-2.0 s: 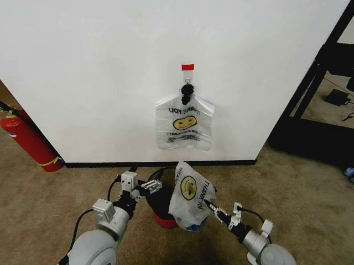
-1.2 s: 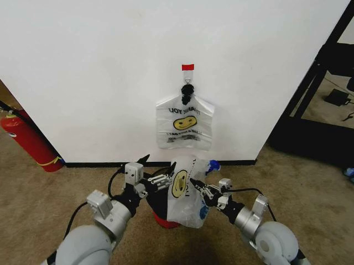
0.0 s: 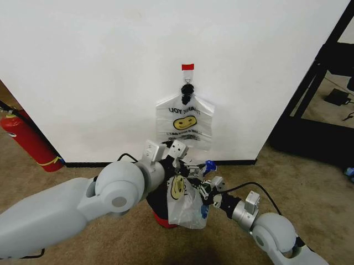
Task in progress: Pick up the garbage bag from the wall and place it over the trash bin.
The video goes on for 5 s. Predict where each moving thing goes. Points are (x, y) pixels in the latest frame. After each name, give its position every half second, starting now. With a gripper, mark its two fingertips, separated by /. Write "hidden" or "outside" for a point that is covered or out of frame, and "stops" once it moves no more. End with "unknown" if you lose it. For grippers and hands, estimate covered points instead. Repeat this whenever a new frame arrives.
translucent smiley plastic bag with blue trim: (189, 193) (189, 192) (189, 193) (190, 194) (188, 195) (187, 197) stops
red trash bin with black rim: (168, 198) (168, 198) (168, 198) (168, 198) (168, 198) (168, 198) (168, 198) (169, 198) (170, 198) (172, 199) (175, 200)
robot's left gripper: (187, 155)/(203, 164) (185, 159)/(196, 166) (191, 169)/(191, 169) (189, 170)/(189, 170) (184, 169)/(184, 169) (180, 174)/(180, 174) (181, 175)/(181, 175) (182, 177)/(182, 177) (183, 178)/(183, 178) (183, 179)/(183, 179) (176, 178)/(176, 178)
robot's right gripper: (189, 178)/(189, 178) (188, 176)/(188, 176) (188, 177)/(188, 177) (188, 177)/(188, 177) (195, 174)/(189, 180) (222, 174)/(206, 184) (208, 176)/(193, 182) (206, 180)/(192, 186) (200, 186)/(190, 189) (195, 188)/(191, 189) (195, 187)/(195, 187)

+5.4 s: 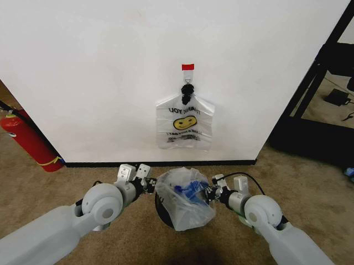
translucent smiley plastic bag with blue trim: (185, 198) (183, 200) (181, 202) (182, 201) (183, 201) (182, 201) (181, 197) (183, 191) (187, 190) (186, 190) (184, 194)
red trash bin with black rim: (178, 202) (176, 202) (175, 202) (175, 201) (175, 201) (175, 201) (175, 197) (178, 191) stops
robot's left gripper: (156, 180)/(156, 180) (152, 183)/(154, 184) (163, 158)/(177, 168) (168, 176)/(184, 192) (172, 188)/(185, 200) (176, 194)/(179, 197) (173, 194)/(174, 194) (165, 198)/(165, 198) (174, 221)/(174, 221) (164, 208)/(164, 208) (156, 205)/(160, 208)
robot's right gripper: (202, 186)/(202, 186) (201, 187)/(201, 187) (199, 188)/(199, 188) (201, 186)/(201, 186) (200, 187)/(200, 187) (198, 187)/(198, 187) (198, 186)/(198, 186) (206, 180)/(205, 180) (204, 178)/(204, 178) (206, 180)/(206, 180) (204, 181)/(204, 181)

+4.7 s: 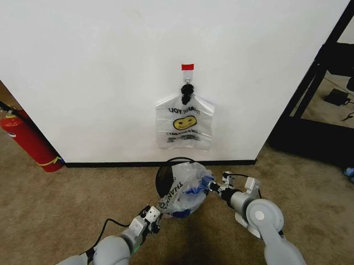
translucent smiley plastic bag with blue trim: (185, 190) (184, 197) (181, 198) (180, 198) (179, 199) (179, 200) (178, 200) (173, 198) (170, 197) (168, 197) (172, 197)
red trash bin with black rim: (179, 187) (178, 189) (176, 189) (175, 190) (174, 191) (174, 191) (173, 192) (171, 193) (168, 195) (165, 199) (172, 199)
robot's left gripper: (162, 210)/(162, 211) (155, 203)/(163, 210) (170, 172)/(185, 193) (182, 169)/(189, 191) (181, 176)/(183, 198) (184, 180)/(185, 194) (183, 183)/(183, 186) (180, 163)/(180, 163) (166, 158)/(166, 158) (154, 161)/(155, 162) (147, 176)/(147, 176)
robot's right gripper: (205, 179)/(205, 179) (204, 181)/(204, 181) (201, 182)/(201, 182) (199, 182)/(199, 182) (199, 183)/(199, 183) (198, 183)/(198, 183) (198, 183)/(198, 183) (195, 185)/(195, 185) (193, 187)/(193, 187) (191, 189)/(191, 189) (195, 177)/(195, 177)

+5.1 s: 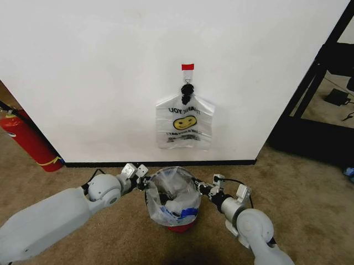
robot's left gripper: (147, 179)/(147, 179) (145, 168)/(149, 170) (142, 160)/(156, 170) (154, 179)/(171, 191) (154, 185)/(164, 193) (157, 189)/(158, 189) (149, 185)/(149, 185) (145, 201)/(145, 201) (153, 198)/(156, 200) (140, 191)/(155, 197) (131, 181)/(150, 190)
robot's right gripper: (195, 177)/(195, 177) (196, 182)/(196, 181) (199, 184)/(199, 184) stops

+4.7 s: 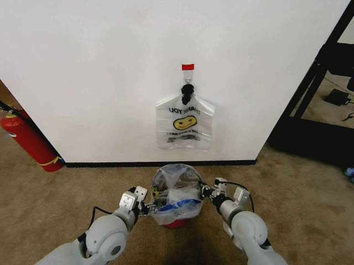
translucent smiley plastic bag with blue trim: (177, 194) (175, 195) (176, 193) (179, 190) (180, 188) (180, 188) (181, 188) (181, 189) (182, 190) (187, 185) (191, 181)
red trash bin with black rim: (177, 195) (177, 194) (179, 193) (181, 191) (181, 191) (181, 191) (181, 191) (182, 191) (183, 191) (187, 186) (191, 182)
robot's left gripper: (140, 193)/(157, 200) (129, 176)/(148, 185) (132, 176)/(153, 183) (135, 182)/(157, 190) (145, 187)/(167, 191) (146, 186)/(168, 189) (147, 186)/(169, 189) (147, 189)/(170, 191) (148, 191)/(170, 193) (150, 183)/(173, 188) (158, 171)/(171, 194)
robot's right gripper: (200, 183)/(200, 183) (201, 184)/(201, 184) (202, 185)/(201, 185) (213, 186)/(202, 184) (229, 166)/(212, 166) (210, 159)/(196, 163) (211, 174)/(197, 179) (202, 177)/(197, 179) (198, 179)/(198, 179) (209, 178)/(209, 178) (213, 177)/(213, 177)

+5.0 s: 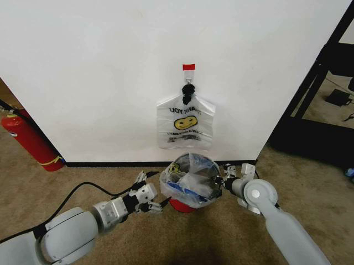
robot's left gripper: (158, 171)/(171, 194) (163, 174)/(176, 195) (172, 173)/(183, 193) (175, 183)/(182, 198) (178, 193)/(179, 196) (174, 193)/(174, 193) (172, 198)/(172, 198) (174, 206)/(174, 206) (177, 208)/(177, 208) (175, 207)/(176, 208) (158, 206)/(168, 218)

